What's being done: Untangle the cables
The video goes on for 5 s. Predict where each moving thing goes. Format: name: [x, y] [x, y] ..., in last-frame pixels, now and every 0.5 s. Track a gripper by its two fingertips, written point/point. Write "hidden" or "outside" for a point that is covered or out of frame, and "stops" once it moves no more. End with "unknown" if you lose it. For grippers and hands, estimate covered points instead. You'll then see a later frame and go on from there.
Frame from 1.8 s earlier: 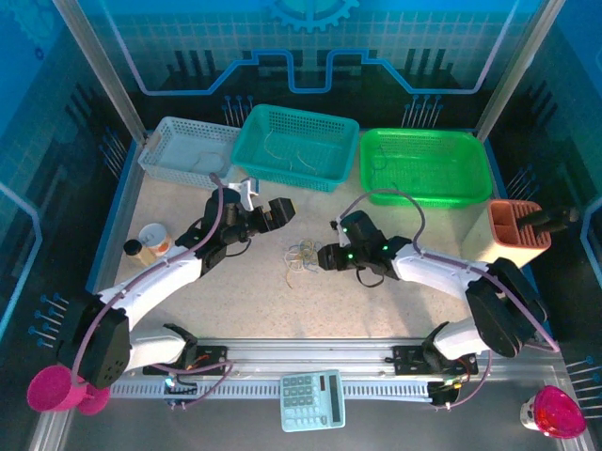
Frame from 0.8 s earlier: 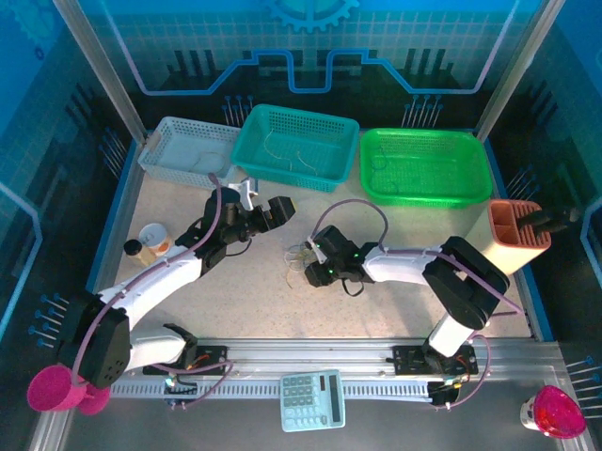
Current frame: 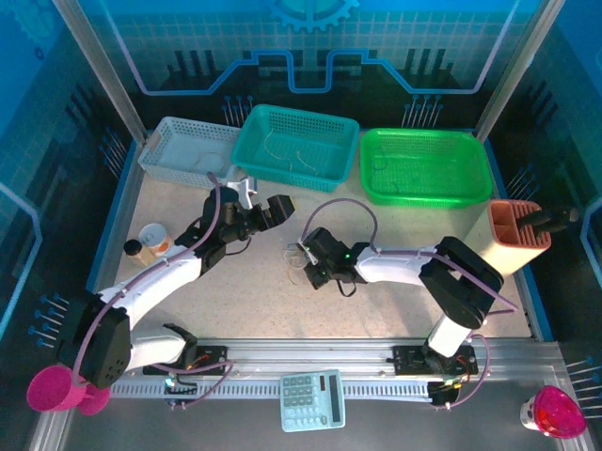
blue cable: [304, 259] [309, 245] [307, 226] [309, 223] [305, 216] [305, 210] [319, 191] [341, 163] [357, 154] [372, 145] [370, 161]
yellow cable: [303, 251] [309, 243] [307, 231] [309, 230] [305, 223] [300, 220] [295, 219] [287, 220] [285, 221] [282, 221] hidden
yellow cable: [295, 262] [305, 253] [307, 241] [311, 237] [309, 229] [313, 227] [309, 232] [309, 230] [327, 224] [344, 218] [354, 222]
white cable: [295, 256] [304, 250] [307, 238] [314, 232] [309, 227] [315, 225] [310, 231] [309, 228] [327, 222] [345, 215] [355, 219]
white cable: [299, 256] [305, 249] [307, 239] [309, 235] [310, 239] [313, 249] stops
robot's left gripper: [272, 212]/[293, 203] [272, 216]/[292, 207] [275, 223]/[296, 216] [285, 236]/[308, 234] [299, 231]/[320, 233] [312, 233]/[313, 233] [307, 243]/[308, 243] [306, 244]/[307, 244] [306, 244]/[307, 244] [307, 236]/[310, 237] [293, 231]/[313, 234]
robot's right gripper: [313, 269]/[313, 269] [314, 238]/[315, 238] [309, 219]/[309, 219] [305, 210]/[306, 210] [302, 210]/[303, 210] [302, 193]/[302, 193] [329, 135]/[329, 135] [372, 90]/[373, 90] [423, 59]/[424, 59] [447, 47]/[447, 48] [388, 84]/[389, 84]

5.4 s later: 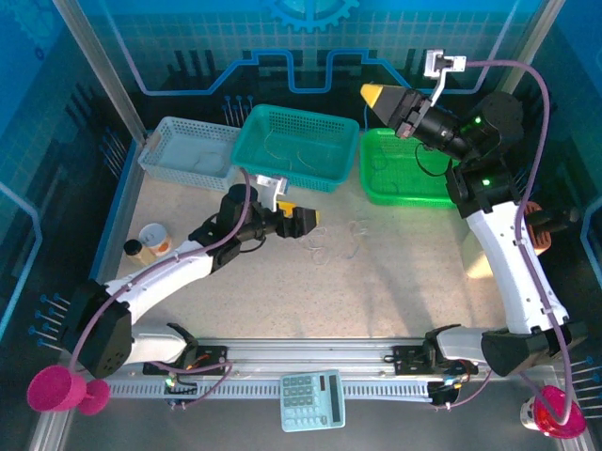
blue cable: [359, 187] [342, 185] [329, 180] [315, 180] [313, 175] [350, 139] [387, 103] [392, 114] [397, 123] [403, 128] [410, 132]
yellow cable: [357, 230] [341, 230] [330, 228] [319, 234] [306, 252] [310, 262] [313, 272] stops
white cable: [358, 228] [341, 228] [330, 225] [318, 232] [303, 252] [302, 262] [302, 272] stops
robot's left gripper: [296, 207]/[318, 214] [313, 203]/[329, 210] [317, 226]/[326, 229] [298, 211]/[317, 220] [311, 213]/[321, 218] [312, 232]/[315, 234] [307, 242]/[312, 244] [302, 239]/[315, 244] [298, 221]/[321, 229] [295, 212]/[319, 219] [292, 209]/[316, 216]
robot's right gripper: [365, 89]/[365, 89] [321, 98]/[321, 98] [317, 74]/[317, 74] [317, 73]/[317, 73] [292, 84]/[292, 84] [352, 33]/[352, 33] outside outside [414, 52]/[414, 53] [426, 45]/[427, 46] [440, 19]/[441, 19]

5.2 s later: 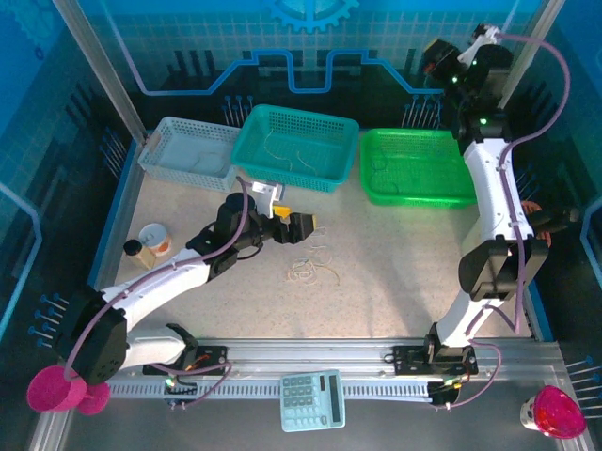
blue cable: [412, 134] [406, 148] [399, 161] [398, 168] stops
yellow cable: hidden hidden hidden hidden hidden hidden hidden hidden [307, 215] [312, 212] [324, 209]
robot's left gripper: [290, 210]/[314, 217] [290, 210]/[314, 217] [288, 210]/[312, 216] [278, 216]/[304, 218] [265, 228]/[284, 224] [273, 224]/[288, 222] [280, 223]/[283, 223] [284, 209]/[284, 209] [301, 219]/[301, 219] [306, 220]/[306, 220] [304, 215]/[304, 215]
robot's right gripper: [430, 45]/[431, 46] [392, 101]/[392, 101] [396, 112]/[412, 127] [369, 122]/[387, 132] [319, 219]/[337, 220] [317, 225]/[334, 226] [316, 226]/[334, 228] [314, 226]/[330, 227] [309, 213]/[321, 215] [319, 208]/[319, 209] [332, 208]/[333, 208]

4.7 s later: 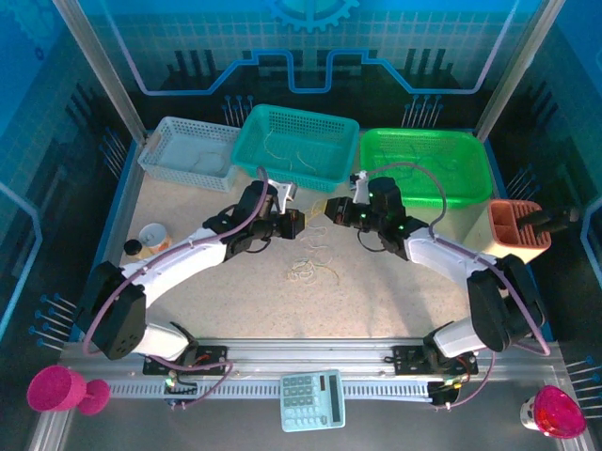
yellow cable: [315, 210] [330, 208] [331, 206] [328, 210] [325, 210] [322, 209] [319, 205] [326, 205] [325, 202] [325, 191] [326, 189]
robot's left gripper: [304, 220]/[304, 220] [292, 218]/[296, 218] [284, 215]/[301, 211] [299, 212]/[315, 212] [309, 210]/[318, 211] [312, 199]/[312, 199] [320, 188]/[320, 188] [327, 192]/[327, 192] [322, 184]/[322, 184] [320, 177]/[320, 177] [320, 175]/[320, 174]
robot's right gripper: [324, 206]/[324, 206] [342, 203]/[342, 203] [342, 202]/[342, 202] [333, 208]/[334, 208] [329, 211]/[329, 211] [339, 211]/[341, 212] [347, 215]/[351, 217] [348, 206]/[364, 205] [343, 217]/[359, 213] [338, 216]/[353, 211] [327, 202]/[341, 196]

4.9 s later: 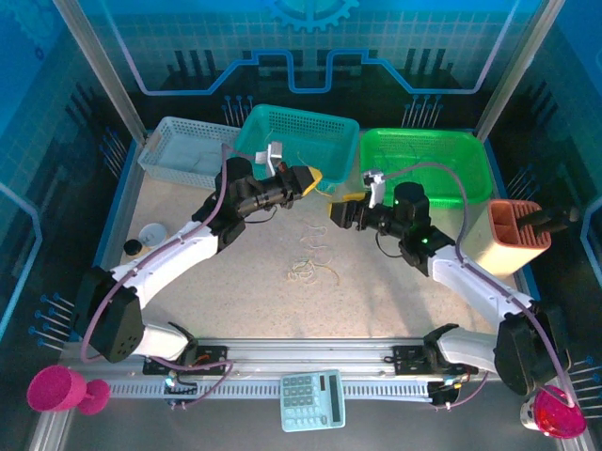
yellow cable: [325, 190] [329, 184] [321, 166] [312, 148] [270, 130] [228, 135] [206, 151] [208, 154] stops
robot's left gripper: [320, 175]/[320, 175] [319, 173]/[319, 173] [305, 153]/[306, 153] [307, 141]/[307, 140] [264, 102]/[264, 102] [194, 110]/[194, 110] [189, 116]/[189, 116] [186, 133]/[205, 112] [233, 166]/[255, 150] [252, 234]/[276, 222] [244, 224]/[269, 210]
robot's right gripper: [329, 204]/[343, 198] [327, 196]/[327, 195] [341, 212]/[342, 212] [337, 212]/[339, 212] [333, 202]/[344, 202] [335, 201]/[346, 202] [337, 208]/[349, 207] [329, 222]/[342, 219] [339, 241]/[354, 238] [319, 262]/[333, 260] [312, 263]/[328, 255]

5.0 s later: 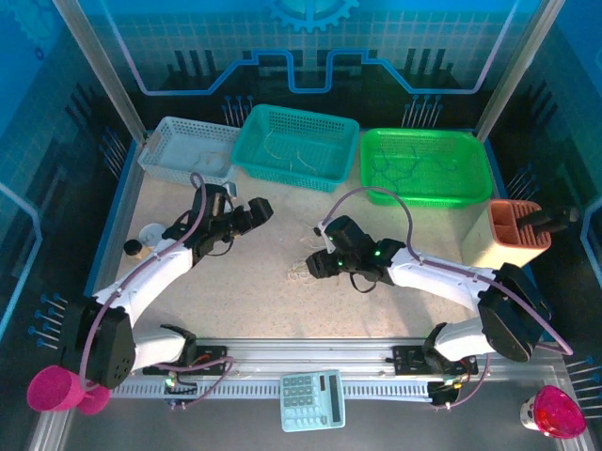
yellow cable: [313, 272] [313, 272] [310, 272] [310, 272] [312, 266] [314, 257] [316, 247] [318, 239] [320, 231] [308, 219] [230, 140]
white cable: [302, 272] [302, 272] [301, 269] [301, 268] [303, 267] [308, 266] [312, 265] stops
robot's left gripper: [244, 224]/[269, 210] [245, 224]/[269, 209] [246, 224]/[270, 209] [262, 242]/[278, 229] [285, 253]/[300, 255] [297, 258]/[300, 259] [315, 226]/[316, 226] [318, 223]/[318, 223] [317, 219]/[317, 219] [293, 203]/[293, 203] [207, 140]/[207, 140]
robot's right gripper: [312, 263]/[327, 255] [310, 268]/[325, 258] [301, 244]/[316, 237] [309, 243]/[324, 238] [324, 245]/[340, 242] [326, 244]/[342, 242] [324, 241]/[339, 238] [324, 232]/[338, 227] [317, 237]/[329, 230] [316, 235]/[318, 234] [324, 241]/[337, 237]

